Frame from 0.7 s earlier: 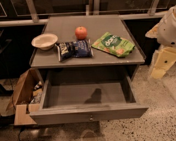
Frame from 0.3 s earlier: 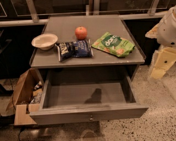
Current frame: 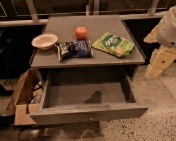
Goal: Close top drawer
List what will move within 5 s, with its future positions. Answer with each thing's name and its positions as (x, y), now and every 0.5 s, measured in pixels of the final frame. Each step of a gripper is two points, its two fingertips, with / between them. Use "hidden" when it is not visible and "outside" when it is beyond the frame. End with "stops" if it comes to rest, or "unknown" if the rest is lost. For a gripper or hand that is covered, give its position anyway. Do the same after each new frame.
robot gripper: (144, 40)/(149, 77) (143, 52)/(145, 65) (143, 56)/(144, 61) (144, 60)/(145, 64) (144, 77)/(145, 82) (139, 92)/(140, 96) (135, 99)/(136, 103) (132, 105)/(133, 109) (127, 116)/(128, 119) (121, 121)/(122, 125) (118, 118)/(119, 121)

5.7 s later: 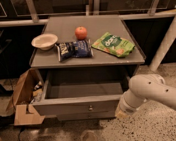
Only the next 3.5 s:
gray wooden drawer: (88, 88) (88, 86) (88, 83) (87, 79) (87, 79) (87, 77) (87, 75) (87, 75)
robot gripper: (115, 113)/(117, 116) (114, 110)/(115, 113) (112, 104)/(113, 107) (111, 99)/(112, 102) (110, 97)/(111, 100) (110, 95)/(111, 97) (109, 92)/(110, 95) (109, 90)/(110, 93)

